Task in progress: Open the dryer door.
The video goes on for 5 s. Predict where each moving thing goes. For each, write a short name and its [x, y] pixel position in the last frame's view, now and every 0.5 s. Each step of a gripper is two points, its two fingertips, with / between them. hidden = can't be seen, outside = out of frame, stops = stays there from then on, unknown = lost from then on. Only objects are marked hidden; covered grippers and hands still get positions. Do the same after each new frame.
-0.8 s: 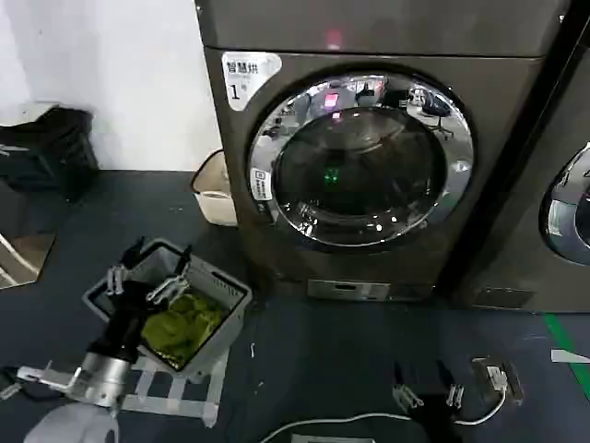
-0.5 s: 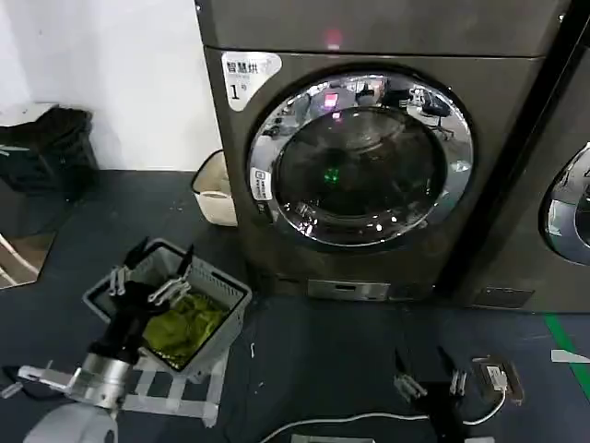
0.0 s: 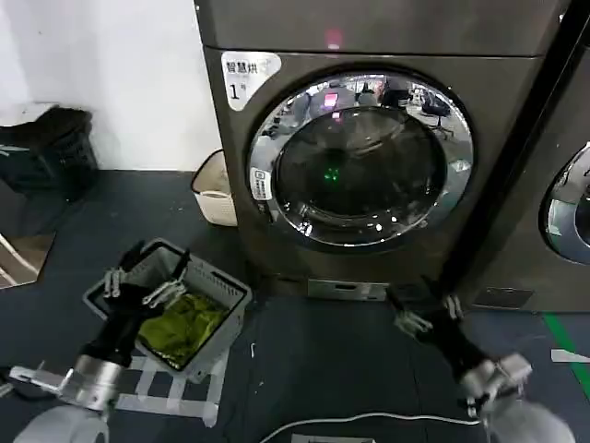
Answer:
round chrome-rimmed dryer door: [361, 161] [361, 161] [361, 161] [361, 161] [361, 161] [360, 164] [362, 178] [367, 197] [378, 209] [388, 222] [405, 234]
left gripper: [143, 241]/[188, 249] [140, 242]/[187, 251] [141, 244]/[187, 254] [146, 246]/[190, 257] [150, 251]/[195, 260] [147, 253]/[193, 261] [151, 248]/[191, 257] [171, 240]/[204, 254] [226, 234]/[254, 256] [277, 227]/[307, 249] [324, 247]/[350, 280]
right gripper: [386, 289]/[424, 276] [342, 257]/[377, 234] [300, 229]/[330, 205] [271, 214]/[297, 192] [258, 206]/[281, 186] [250, 214]/[276, 187] [266, 255]/[282, 220] [297, 305]/[300, 261] [347, 328]/[355, 281] [452, 298]/[479, 268] outside

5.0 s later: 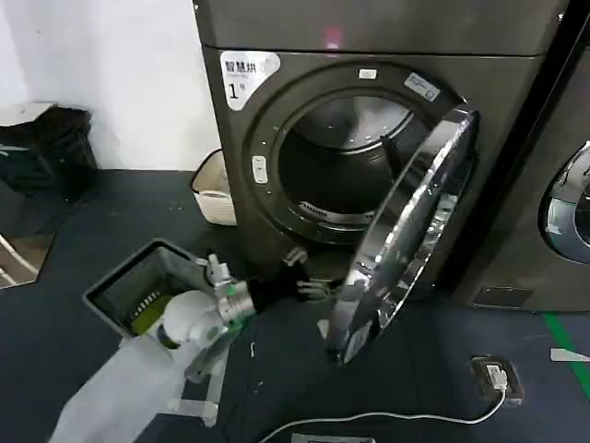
round chrome-rimmed dryer door: [405, 234] [478, 266] [513, 260] [549, 255] [556, 243] [551, 237] stops
left gripper: [324, 247]/[350, 280] [394, 264]/[419, 301] [445, 258]/[473, 296] [497, 251]/[528, 291] [489, 226]/[516, 265] [460, 195]/[491, 244] [361, 208]/[394, 250] [270, 242]/[296, 280] [189, 277]/[207, 313] [136, 297]/[147, 335] [125, 299]/[135, 336]

